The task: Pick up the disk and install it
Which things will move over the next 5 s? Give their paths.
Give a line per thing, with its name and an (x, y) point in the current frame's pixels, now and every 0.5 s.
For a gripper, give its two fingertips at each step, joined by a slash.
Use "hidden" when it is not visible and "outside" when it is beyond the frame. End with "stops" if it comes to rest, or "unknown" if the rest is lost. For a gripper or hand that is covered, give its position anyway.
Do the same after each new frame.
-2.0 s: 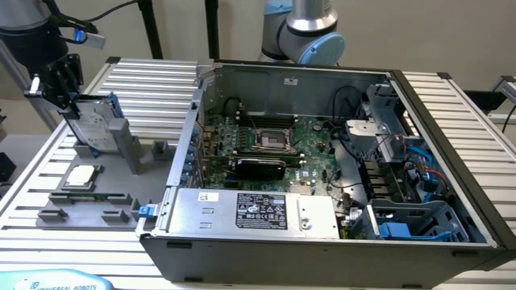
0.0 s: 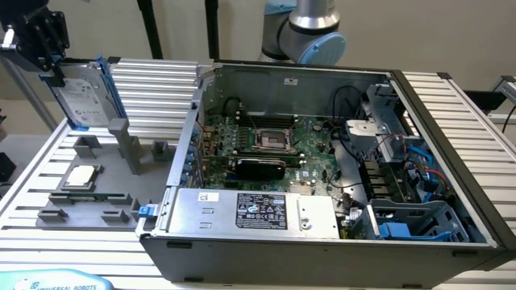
hard disk in blue caddy: (88, 95) (92, 86) (95, 77) (102, 68) (110, 59) (120, 53) (132, 51) (144, 48) (156, 46) (169, 45) (181, 46)
gripper: (66, 78)/(60, 85) (68, 68)/(61, 75) (73, 57)/(66, 65) (79, 47)/(73, 54) (88, 37)/(82, 45) (98, 31)/(92, 38) (109, 25)/(103, 32) (120, 22)/(115, 29) (133, 22)/(129, 29) (146, 22)/(142, 30) (159, 23)/(155, 32)

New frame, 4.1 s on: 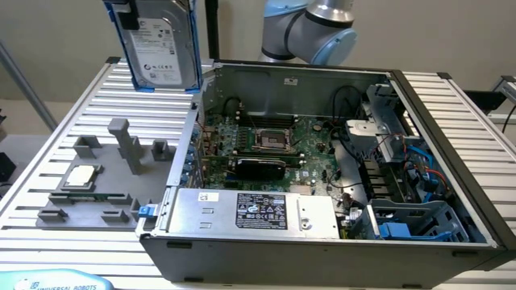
hard disk in blue caddy: (159, 45) (171, 46) (183, 46) (197, 48) (211, 50) (226, 52) (241, 56) (255, 59) (270, 63) (285, 67) (299, 71)
gripper: (136, 22)/(131, 29) (149, 23)/(145, 30) (161, 24)/(158, 32) (175, 25)/(172, 34) (188, 28)/(186, 37) (202, 31)/(200, 41) (216, 35)/(215, 44) (230, 38)/(229, 48) (244, 42)/(244, 52) (259, 45)/(260, 56) (274, 49)/(275, 61)

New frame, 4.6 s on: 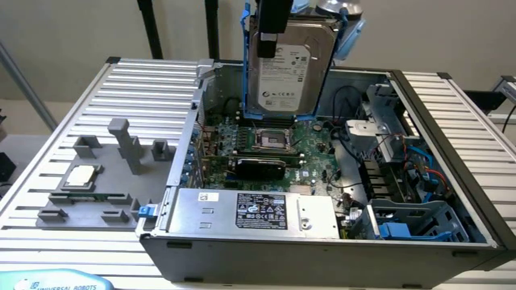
hard disk in blue caddy: (288, 68) (302, 72) (316, 76) (330, 80) (350, 87) (370, 95) (397, 104) (416, 112) (430, 120) (444, 129) (460, 138)
gripper: (262, 46)/(263, 57) (277, 50)/(278, 62) (291, 55)/(293, 67) (306, 60)/(309, 72) (321, 65)/(324, 78) (337, 71)/(341, 84) (371, 84)/(377, 99) (385, 92)/(392, 107) (398, 99)/(405, 116) (413, 107)/(422, 125) (433, 116)/(443, 134)

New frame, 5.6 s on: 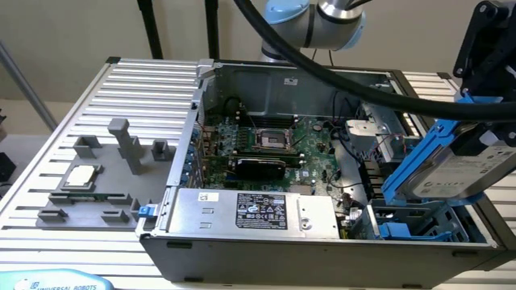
hard disk in blue caddy: (464, 155) (464, 157) (464, 157) (464, 157) (463, 159) (461, 163) (457, 167) (453, 172) (449, 177) stops
gripper: (443, 132)/(454, 151) (444, 133)/(455, 152) (444, 133)/(455, 152) (444, 133)/(455, 152) (444, 133)/(455, 153) (443, 139)/(454, 158) (442, 145)/(453, 164) (438, 151)/(448, 170) (434, 157)/(443, 175) stops

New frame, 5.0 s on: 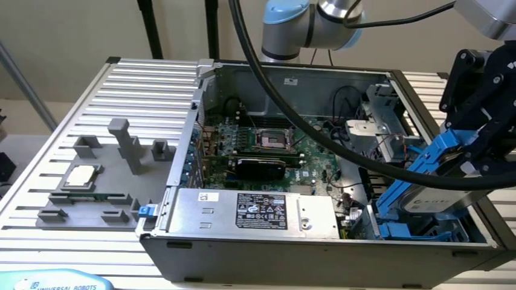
hard disk in blue caddy: (447, 178) (445, 178) (444, 177) (442, 178) (440, 179) (438, 181) (437, 183) (436, 185) (435, 187) (433, 188) (432, 190)
gripper: (432, 157)/(441, 175) (431, 156)/(440, 174) (429, 156)/(438, 174) (428, 157)/(437, 175) (427, 159)/(436, 177) (425, 161)/(434, 179) (423, 163)/(432, 181) (421, 165)/(430, 183) (419, 166)/(427, 184) (417, 167)/(425, 185) (414, 169)/(422, 186)

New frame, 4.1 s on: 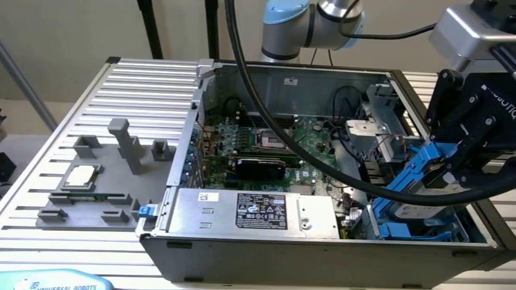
hard disk in blue caddy: (435, 187) (433, 189) (432, 190) (430, 192) (429, 194) (428, 195) (426, 198) (423, 201) (421, 204) (419, 206) (417, 208)
gripper: (418, 167)/(426, 184) (416, 168)/(424, 185) (414, 169)/(422, 186) (412, 171)/(420, 188) (411, 173)/(418, 190) (409, 175)/(417, 192) (407, 178)/(414, 195) (404, 182)/(411, 198) (401, 185)/(408, 201) (399, 187)/(406, 204) (397, 191)/(404, 207)

